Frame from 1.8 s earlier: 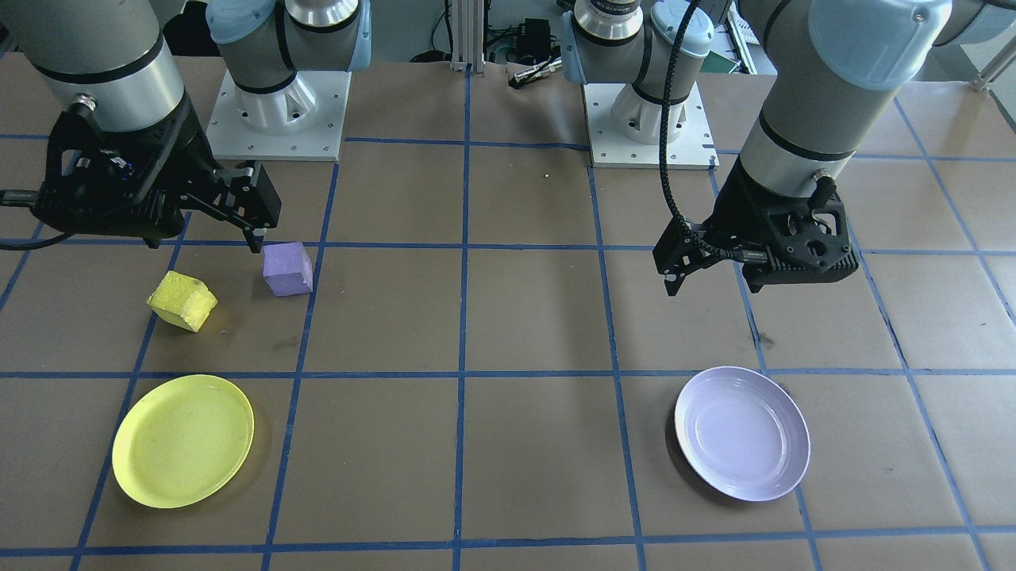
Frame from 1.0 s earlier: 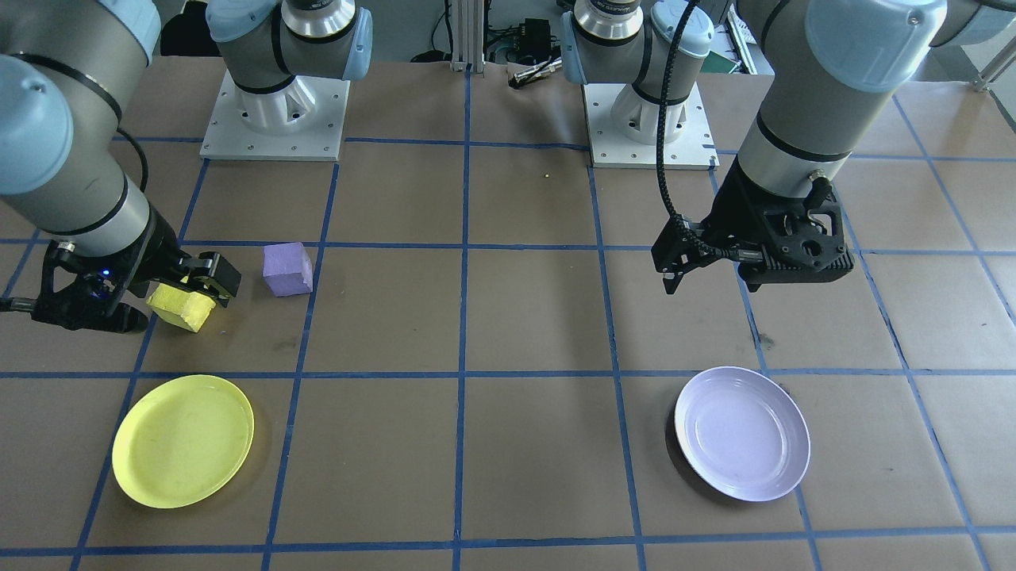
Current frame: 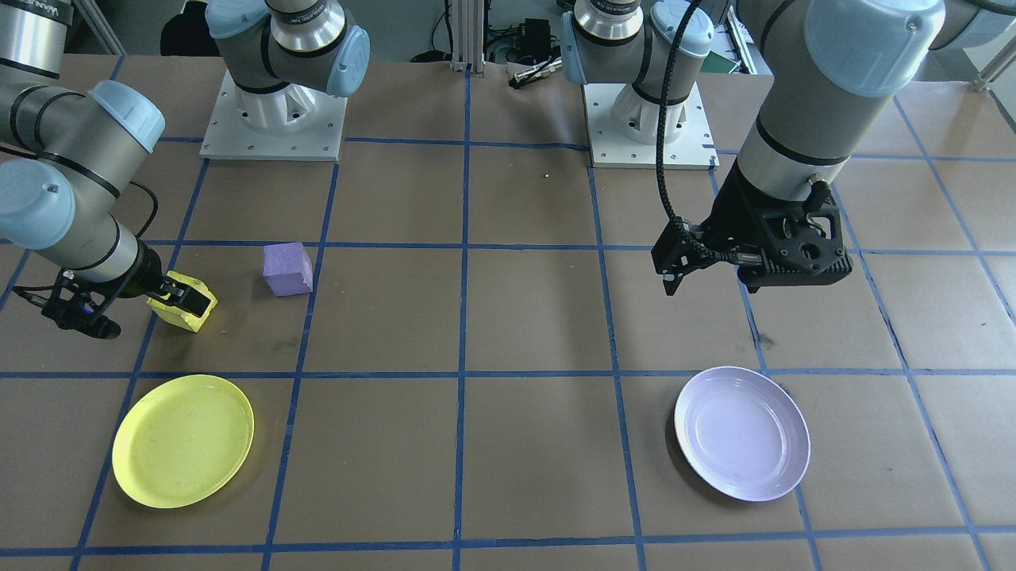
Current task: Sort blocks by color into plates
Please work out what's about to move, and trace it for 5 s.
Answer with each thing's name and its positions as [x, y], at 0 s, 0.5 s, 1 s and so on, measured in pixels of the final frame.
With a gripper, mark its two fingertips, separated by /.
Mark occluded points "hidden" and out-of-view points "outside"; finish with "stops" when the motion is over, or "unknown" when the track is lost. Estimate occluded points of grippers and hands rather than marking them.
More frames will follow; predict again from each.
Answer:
yellow block: [181, 300] [181, 303] [168, 314] [174, 342] [185, 374] [195, 403] stops
purple block: [287, 268] [287, 268] [287, 268] [287, 268] [287, 268] [287, 268] [287, 268] [287, 268] [289, 269] [290, 270] [342, 278]
robot's right gripper: [201, 312]/[149, 290] [191, 298]/[190, 298] [177, 307]/[177, 307] [173, 377]/[172, 377] [219, 406]/[154, 400] [238, 359]/[171, 354] [272, 310]/[207, 311] [294, 262]/[234, 268] [307, 260]/[253, 266] [291, 263]/[291, 263] [290, 271]/[290, 271]

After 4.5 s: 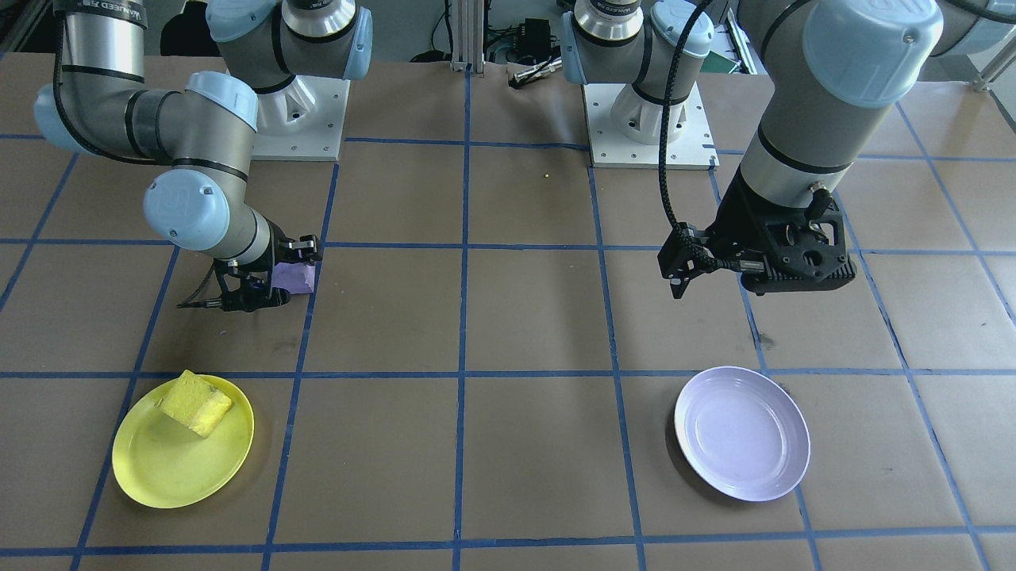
purple block: [290, 270] [344, 278] [397, 286] [448, 293] [491, 297] stops
robot's left gripper: [754, 290]/[678, 293] [758, 290]/[681, 294] [758, 291]/[682, 294] [758, 291]/[681, 294] [757, 291]/[681, 294] [756, 293]/[680, 296] [750, 298]/[675, 301] [688, 303]/[615, 303] [591, 284]/[525, 277] [527, 274]/[468, 265] [503, 276]/[447, 264]
robot's right gripper: [292, 263]/[292, 263] [290, 271]/[290, 271] [360, 277]/[360, 277] [464, 280]/[464, 280] [523, 284]/[468, 279] [519, 290]/[463, 286] [510, 293]/[443, 295] [371, 230]/[290, 238] [256, 177]/[159, 185] [242, 178]/[143, 184] [275, 173]/[179, 184]

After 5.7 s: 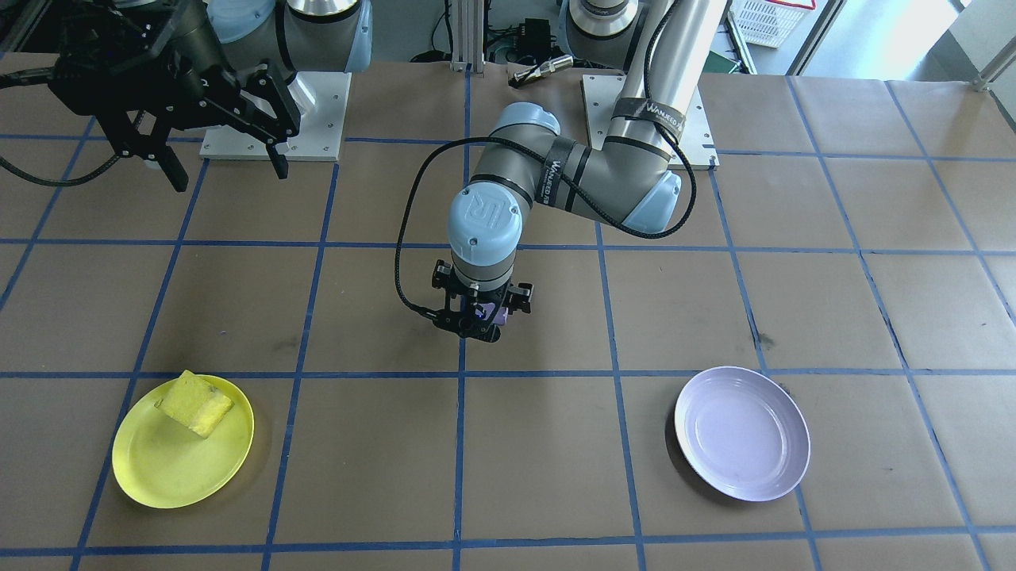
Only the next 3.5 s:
purple block: [491, 297] [490, 299] [515, 310] [606, 338] [697, 367] [755, 394] [757, 418] [758, 441]
robot's left gripper: [505, 309]/[458, 296] [482, 308]/[481, 308] [487, 306]/[487, 306] [544, 317]/[544, 317] [700, 363]/[700, 363] [761, 412]/[747, 411] [794, 433]/[728, 427] [801, 403]/[732, 399]

